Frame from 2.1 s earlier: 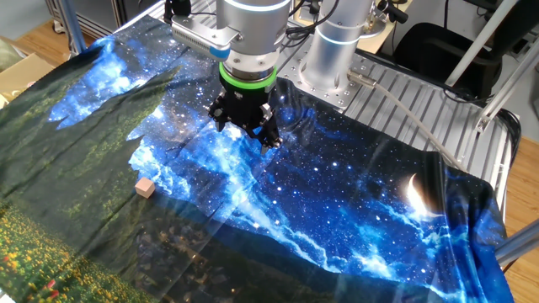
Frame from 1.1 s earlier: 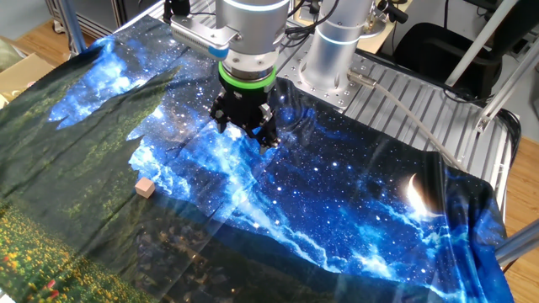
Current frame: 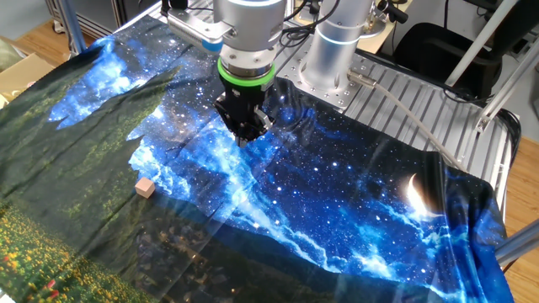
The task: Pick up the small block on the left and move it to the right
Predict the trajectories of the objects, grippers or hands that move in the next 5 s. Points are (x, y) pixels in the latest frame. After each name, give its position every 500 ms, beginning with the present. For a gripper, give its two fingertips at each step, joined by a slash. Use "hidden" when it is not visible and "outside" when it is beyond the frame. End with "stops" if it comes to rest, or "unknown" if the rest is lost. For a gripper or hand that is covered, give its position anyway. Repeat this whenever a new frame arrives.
gripper: (242, 145)/(242, 145) (239, 148)/(239, 148) (224, 161)/(224, 161) (203, 170)/(203, 170) (190, 174)/(190, 174) stops

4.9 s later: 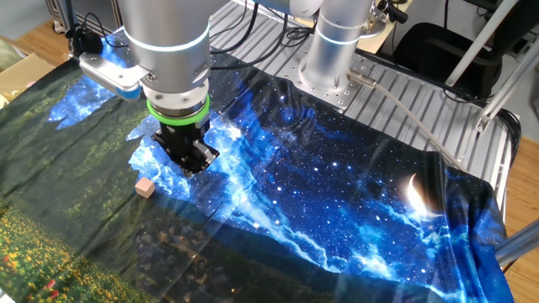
gripper: (190, 174)/(190, 174) (189, 174)/(189, 174) (190, 174)/(190, 174) (185, 166)/(185, 166) (162, 166)/(162, 166) (146, 171)/(146, 171) (142, 172)/(142, 172) (140, 175)/(140, 175) (140, 178)/(140, 178) (143, 179)/(139, 177) (145, 183)/(138, 179)

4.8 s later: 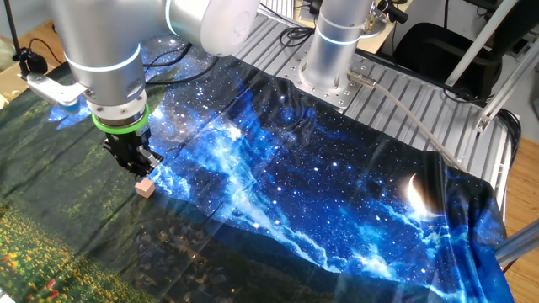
gripper: (140, 178)/(140, 178) (145, 182)/(138, 178) (146, 182)/(138, 178) (149, 187)/(135, 179) (149, 188)/(135, 181) stops

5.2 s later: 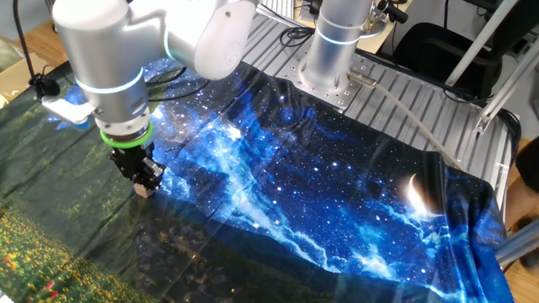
small wooden block: (144, 188) (141, 182) (141, 169) (145, 164) (154, 169) (189, 184) (201, 193) stops
gripper: (150, 191)/(141, 187) (148, 182)/(138, 177) (147, 172)/(137, 167) (151, 169)/(142, 164) (169, 178)/(160, 172) (199, 192)/(190, 186) (206, 202)/(197, 195) stops

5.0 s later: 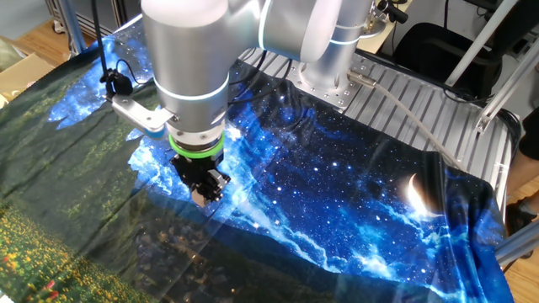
small wooden block: (200, 197) (200, 197) (200, 197) (200, 197) (200, 197) (211, 200) (222, 204) (230, 209) (234, 215) (234, 219) (232, 225)
gripper: (206, 201)/(197, 194) (206, 201)/(196, 195) (206, 201)/(196, 195) (206, 201)/(197, 195) (207, 202)/(197, 196) (216, 205)/(206, 198) (228, 209)/(218, 203) (236, 214)/(227, 207) (240, 219)/(231, 212) (239, 225)/(230, 218) (237, 230)/(228, 224)

